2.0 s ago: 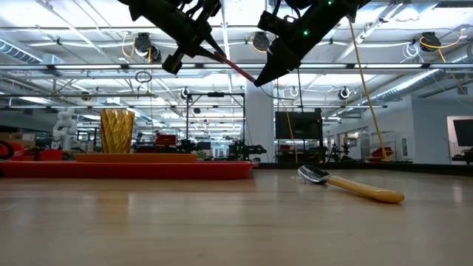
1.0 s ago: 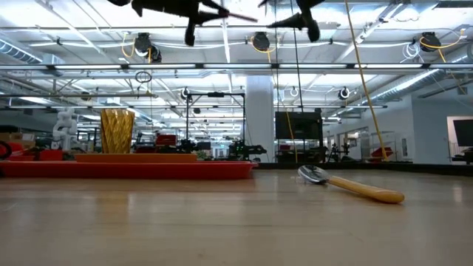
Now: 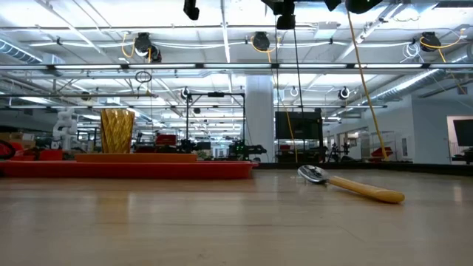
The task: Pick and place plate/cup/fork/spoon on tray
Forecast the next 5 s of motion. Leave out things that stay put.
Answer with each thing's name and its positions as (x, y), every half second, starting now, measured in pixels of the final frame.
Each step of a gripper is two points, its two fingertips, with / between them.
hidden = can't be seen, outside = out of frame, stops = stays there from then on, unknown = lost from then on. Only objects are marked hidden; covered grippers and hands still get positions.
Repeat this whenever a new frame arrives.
red-handled fork: hidden hidden hidden hidden (224, 24) (215, 58) (205, 104) (207, 132) (208, 147) (206, 147) (205, 150)
robot's left gripper: outside outside outside (226, 13)/outside (172, 12)/outside (169, 12)/(173, 2) stops
robot's right gripper: outside outside/(262, 4) (262, 0)/(262, 2) (261, 3)/(261, 4) (243, 14)/(243, 15) (212, 56)/(213, 57) (201, 106)/(202, 107) (205, 131)/(206, 132) (210, 147)/(211, 148) stops

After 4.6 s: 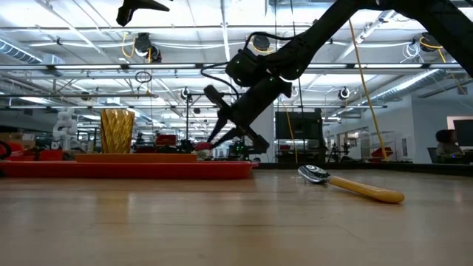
red-handled fork: (205, 146) (204, 151) (203, 157) (202, 162) (207, 165) (209, 165) stops
robot's right gripper: (207, 145)/(207, 146) (208, 146)/(209, 147) (207, 157)/(208, 158) (201, 161)/(202, 162) (201, 167)/(207, 172) (204, 166)/(210, 171) (206, 166)/(212, 170) (211, 164)/(217, 169) (219, 147)/(223, 150) (211, 141)/(211, 141) (208, 142)/(208, 142)

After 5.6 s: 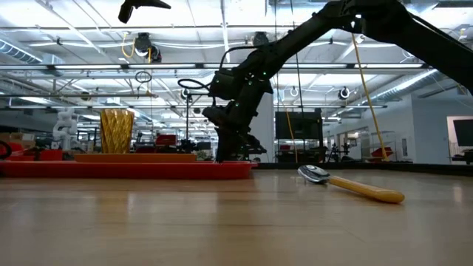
robot's left gripper: (171, 7)/outside (171, 7)/outside (171, 7)/outside (171, 7)/outside (171, 7)/outside (171, 8)/outside (171, 6)/outside (172, 6)/outside (172, 5)/outside (170, 9)/(174, 1) (164, 29)/(167, 21)
robot's right gripper: (218, 162)/(218, 162) (217, 165)/(217, 165) (215, 167)/(215, 167) (211, 166)/(211, 166) (210, 168)/(210, 168) (203, 164)/(203, 164) (213, 153)/(213, 153) (215, 164)/(215, 164) (215, 164)/(215, 164) (229, 110)/(229, 110) (274, 72)/(276, 73)

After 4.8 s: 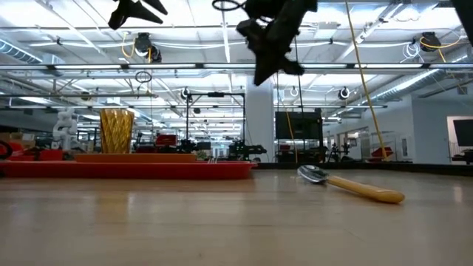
red-handled fork: (209, 165) (209, 165) (209, 165) (209, 165) (209, 165) (209, 165) (209, 165) (209, 165) (210, 165) (217, 165) (223, 166)
robot's left gripper: (163, 22)/(167, 14) (178, 52)/(179, 44) (198, 122)/(202, 120) (206, 153)/(212, 153) (209, 154)/(216, 154) (201, 154)/(209, 154) (196, 163)/(204, 164) (196, 163)/(204, 164) (194, 164)/(203, 165) (196, 175)/(207, 175) (192, 176)/(203, 175)
robot's right gripper: (254, 86)/(255, 86) (285, 54)/(289, 57) (322, 48)/(329, 51) (338, 37)/(344, 40) (362, 56)/(367, 60) (358, 65)/(363, 72) (355, 63)/(360, 70) (348, 61)/(353, 69) stops

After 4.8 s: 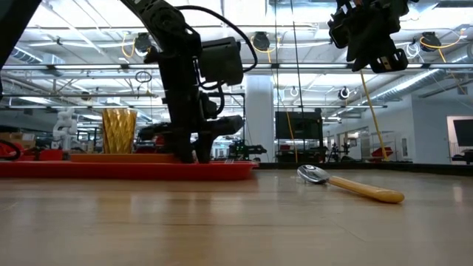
robot's left gripper: (194, 176)/(205, 176) (190, 176)/(202, 176) (186, 173)/(198, 172) (183, 175)/(196, 173) (187, 169)/(192, 169) (188, 162)/(189, 161) (194, 102)/(195, 102) (136, 106)/(136, 105) (155, 130)/(155, 130) (117, 179)/(117, 179) (149, 173)/(149, 173)
robot's right gripper: (349, 60)/(354, 68) (349, 61)/(353, 68) (349, 61)/(353, 69) (349, 62)/(352, 69) (345, 65)/(349, 73) (343, 67)/(347, 74) (342, 67)/(346, 74) (334, 73)/(339, 79) stops

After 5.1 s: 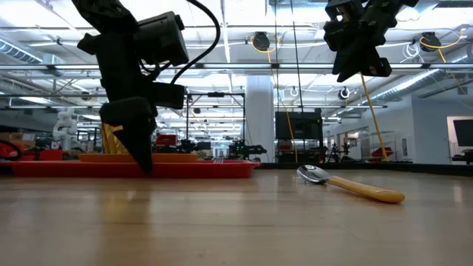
yellow-handled spoon: (350, 185) (350, 185) (350, 185) (350, 185) (350, 185) (350, 185) (344, 183) (318, 164) (268, 123) (244, 118) (237, 138)
robot's left gripper: (152, 172)/(152, 172) (147, 160)/(147, 160) (159, 68)/(159, 67) (130, 37)/(130, 37) (126, 37)/(126, 37) (126, 38)/(126, 37) (126, 38)/(126, 38) (127, 39)/(127, 39) (128, 46)/(129, 46) (128, 51)/(128, 51) (127, 53)/(128, 53)
robot's right gripper: (334, 74)/(338, 80) (333, 73)/(338, 79) (324, 60)/(333, 67) (345, 116)/(359, 122) (332, 163)/(356, 169) (323, 167)/(347, 174) (338, 186)/(350, 188) (302, 148)/(306, 150) (253, 108)/(256, 110) (231, 97)/(233, 99) (218, 134)/(219, 136)

